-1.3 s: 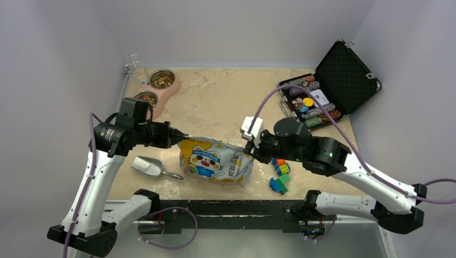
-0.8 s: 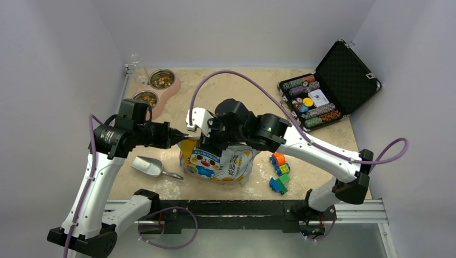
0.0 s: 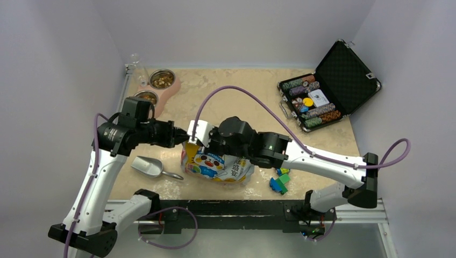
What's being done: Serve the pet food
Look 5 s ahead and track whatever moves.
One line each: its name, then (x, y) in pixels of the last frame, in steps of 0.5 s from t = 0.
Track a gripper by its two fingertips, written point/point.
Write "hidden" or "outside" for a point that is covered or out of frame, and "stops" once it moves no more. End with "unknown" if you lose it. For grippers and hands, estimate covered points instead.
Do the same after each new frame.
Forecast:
yellow and white pet food bag: (217, 160) (217, 158) (217, 156) (215, 151) stops
robot's left gripper: (192, 134)/(192, 134) (193, 132)/(193, 132) (187, 128)/(187, 128) (179, 122)/(179, 122) (177, 124)/(177, 123) (180, 127)/(181, 119) (193, 131)/(197, 116) (194, 128)/(195, 122) (195, 126)/(195, 126) stops
robot's right gripper: (203, 139)/(203, 139) (217, 142)/(217, 141) (239, 142)/(239, 142) (267, 150)/(268, 150) (243, 141)/(253, 121) (226, 139)/(233, 121) (229, 139)/(232, 128) (233, 133)/(233, 133) (217, 140)/(220, 129) (202, 129)/(203, 128) (216, 132)/(217, 131)

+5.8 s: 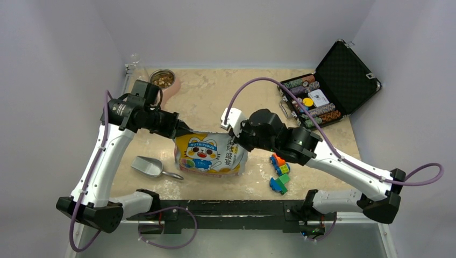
robot's left gripper: (191, 131)/(191, 131) (189, 129)/(189, 129) (188, 129)/(188, 129) (184, 127)/(184, 127) (184, 127)/(184, 127) (187, 125)/(187, 125) (201, 136)/(204, 124) (203, 129)/(203, 129) (203, 131)/(203, 131) (203, 131)/(203, 131) (212, 132)/(213, 128)
robot's right gripper: (235, 135)/(235, 135) (243, 137)/(243, 137) (258, 145)/(263, 137) (249, 143)/(256, 130) (223, 139)/(227, 126) (217, 129)/(219, 125) (218, 133)/(218, 133) (208, 134)/(210, 128) (207, 133)/(207, 133) (220, 133)/(220, 133) (222, 136)/(223, 134)

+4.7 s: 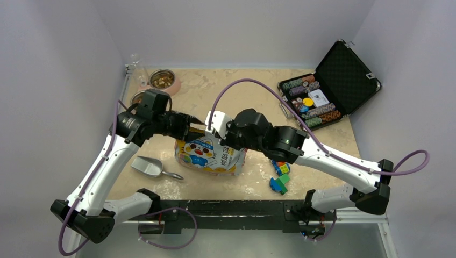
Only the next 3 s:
robot's left gripper: (204, 134)/(206, 125) (213, 129)/(213, 129) (205, 132)/(207, 124) (198, 125)/(198, 125) (195, 127)/(195, 126) (190, 126)/(191, 120) (186, 123)/(186, 123)
robot's right gripper: (221, 134)/(221, 134) (225, 138)/(227, 132) (233, 136)/(233, 135) (238, 137)/(239, 134) (244, 136)/(245, 136) (248, 137)/(249, 136) (247, 139)/(250, 134)

